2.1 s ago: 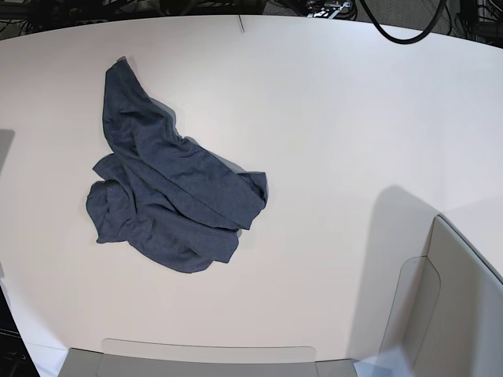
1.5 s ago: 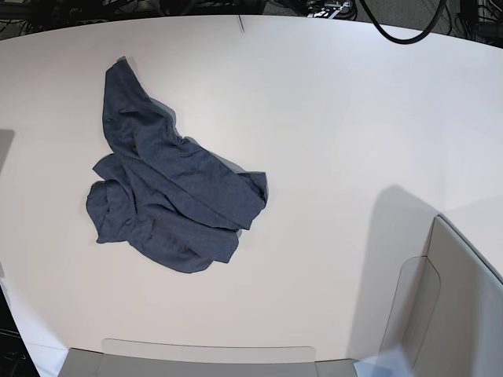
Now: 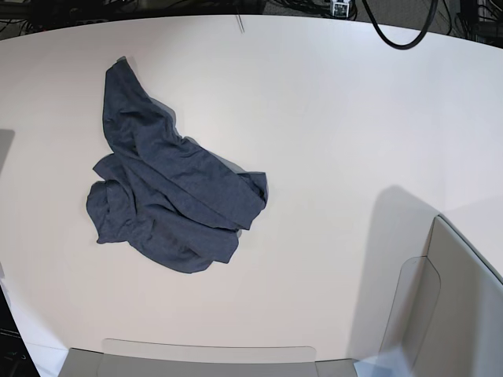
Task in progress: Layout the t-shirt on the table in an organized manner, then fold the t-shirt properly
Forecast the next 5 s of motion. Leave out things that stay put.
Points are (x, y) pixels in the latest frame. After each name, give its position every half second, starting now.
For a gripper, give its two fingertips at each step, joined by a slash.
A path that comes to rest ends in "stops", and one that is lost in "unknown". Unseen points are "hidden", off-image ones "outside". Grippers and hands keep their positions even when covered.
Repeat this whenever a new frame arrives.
robot's left gripper: outside outside (332, 12)/(332, 12) (303, 50)/(303, 50) (286, 68)/(273, 59) (263, 70)/(254, 58) (278, 51)/(268, 40) (335, 64)/(324, 55) (342, 127)/(329, 120) (286, 129)/(274, 120) (280, 133)/(268, 124)
robot's right gripper: outside outside (116, 20)/(116, 20) (116, 61)/(116, 61) (88, 86)/(69, 83) (42, 90)/(24, 84) (41, 95)/(23, 88) (43, 94)/(24, 88) (44, 92)/(26, 86) (82, 93)/(63, 89) (118, 100)/(98, 100)

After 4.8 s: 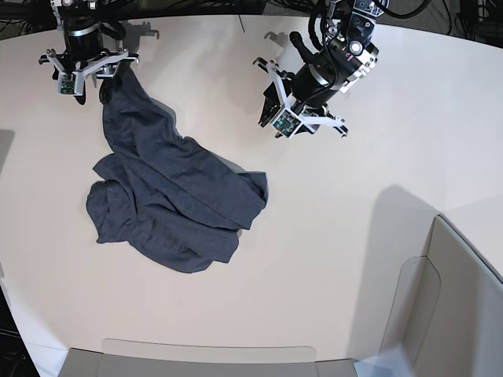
dark blue t-shirt: (167, 190) (167, 190) (167, 190) (167, 190) (169, 191) (178, 191) (196, 191) (215, 189) (231, 181) (236, 173) (237, 173)
robot's left gripper: (279, 135)/(267, 126) (280, 121)/(268, 113) (281, 118)/(269, 109) (290, 119)/(278, 110) (290, 114)/(278, 105) (308, 119)/(295, 111) (361, 134)/(348, 129) (402, 131)/(389, 129) (399, 124)/(386, 123) (397, 114)/(384, 112) (383, 110)/(370, 108)
robot's right gripper: (109, 94)/(89, 93) (122, 102)/(102, 101) (138, 107)/(138, 107) (145, 95)/(131, 97) (142, 89)/(141, 89) (230, 98)/(229, 99) (309, 112)/(308, 113) (369, 192)/(368, 193) (408, 136)/(387, 169) (204, 222)/(172, 222) (166, 196)/(145, 183)

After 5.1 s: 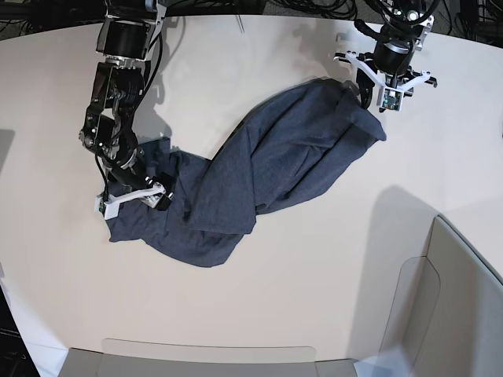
dark blue t-shirt: (237, 173) (217, 171) (208, 163) (202, 153) (198, 148) stops
robot's left gripper: (383, 110)/(370, 108) (384, 110)/(371, 107) (385, 110)/(371, 107) (384, 110)/(371, 107) (382, 106)/(368, 104) (379, 106)/(366, 104) stops
robot's right gripper: (171, 197)/(151, 183) (131, 200)/(129, 199) (116, 138)/(114, 137) (114, 121)/(95, 120) (90, 118)/(70, 117) (108, 75)/(85, 76) (112, 73)/(112, 73) (112, 75)/(112, 75) (128, 72)/(98, 76) (133, 81)/(131, 81) (139, 97)/(137, 98)

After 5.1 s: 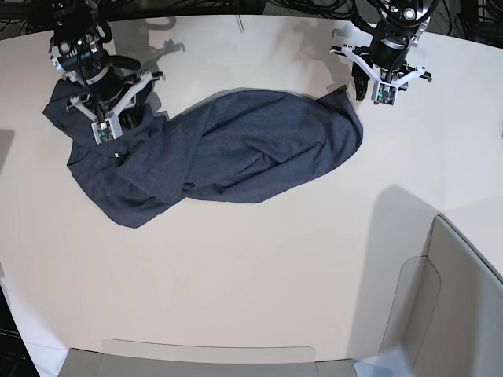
dark blue t-shirt: (196, 146) (195, 151) (173, 168) (174, 165) (174, 164) (174, 166) (174, 170) (164, 187) (197, 241) (222, 300) (210, 274)
robot's left gripper: (377, 103)/(364, 100) (376, 105)/(363, 102) (374, 104)/(361, 101) (298, 87)/(286, 73) (281, 84)/(278, 69) (288, 92)/(288, 92) (314, 131)/(313, 131) (378, 218)/(377, 218) (436, 313)/(435, 313) outside outside
robot's right gripper: (138, 111)/(136, 111) (67, 203)/(66, 202) (70, 255)/(69, 255) (75, 216)/(73, 216) (76, 209)/(75, 209) (78, 201)/(76, 201) (67, 186)/(65, 186) (41, 220)/(39, 219) (16, 286)/(14, 285) outside outside

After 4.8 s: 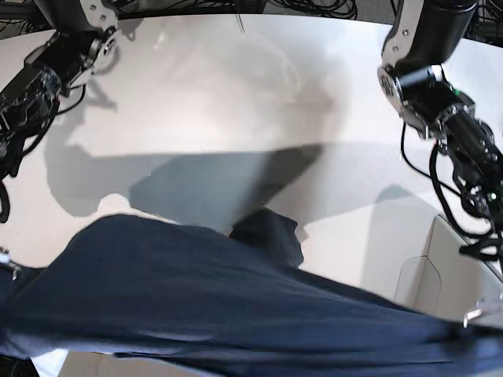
dark blue t-shirt: (212, 302) (207, 220) (143, 167) (123, 161) (119, 163) (115, 164) (111, 165) (139, 171) (168, 176) (169, 174) (163, 176)
robot's left gripper: outside outside (483, 312)/(478, 313) (394, 207)/(380, 206) (297, 180)/(295, 179) (218, 159)/(217, 157) (198, 143)/(197, 142) (315, 140)/(314, 139) (395, 146)/(394, 146) (385, 165)/(384, 164) (382, 157)/(378, 155)
robot's right gripper: outside outside (37, 273)/(35, 272) (56, 283)/(12, 263) (35, 200)/outside outside outside (41, 175)/(41, 175) (54, 188)/(54, 188) (65, 226)/(52, 224) (121, 131)/(105, 128)

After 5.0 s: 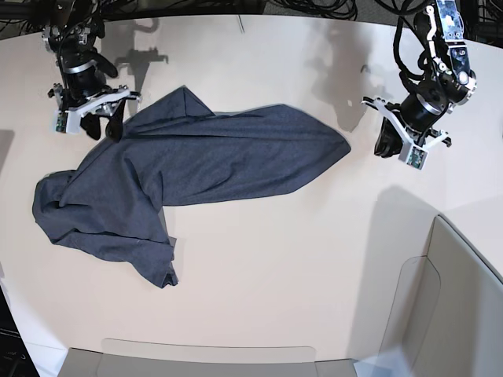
dark blue t-shirt: (163, 176) (163, 176) (172, 182) (185, 190) (186, 196) (187, 201) (186, 202) (181, 207) (173, 215) (166, 222) (172, 226)
robot's left gripper: (382, 157)/(378, 155) (369, 148)/(366, 146) (370, 144)/(367, 142) (370, 139)/(367, 137) (368, 133)/(365, 131) (366, 130)/(363, 128) (360, 117)/(357, 115) (327, 102)/(324, 99) (323, 98)/(320, 96) (282, 81)/(279, 78) (284, 82)/(281, 80)
robot's right gripper: (121, 131)/(105, 128) (142, 107)/(128, 103) (169, 122)/(168, 122) (166, 193)/(165, 193) (198, 224)/(196, 224) (205, 186)/(184, 189) (189, 228)/(157, 232) (157, 242)/(123, 246) (93, 195)/(58, 185) (91, 153)/(61, 144) (114, 187)/(98, 186)

